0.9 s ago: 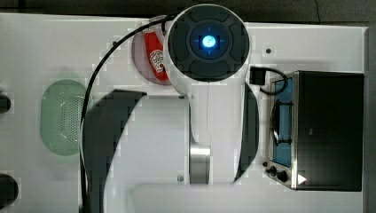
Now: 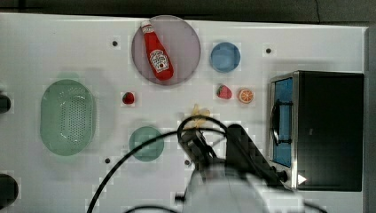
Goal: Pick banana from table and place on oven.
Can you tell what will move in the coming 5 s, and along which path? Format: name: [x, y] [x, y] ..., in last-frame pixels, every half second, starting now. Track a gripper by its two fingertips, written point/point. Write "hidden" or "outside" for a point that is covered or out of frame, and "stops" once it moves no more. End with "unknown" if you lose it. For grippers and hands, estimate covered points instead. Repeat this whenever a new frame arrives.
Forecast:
peeled yellow banana: [196, 121] [196, 121] [196, 121] [196, 121] [197, 122] [198, 123] [196, 120] [209, 113] [267, 98] hidden hidden
gripper: [224, 178]/[198, 141] [216, 149]/[199, 122] [212, 139]/[197, 116] [209, 136]/[196, 116] [211, 132]/[202, 118] [209, 129]/[203, 120] [207, 124]/[200, 114] [225, 120]/[216, 104] [294, 114]/[285, 102] [350, 147]/[341, 135] [350, 141]/[341, 129]

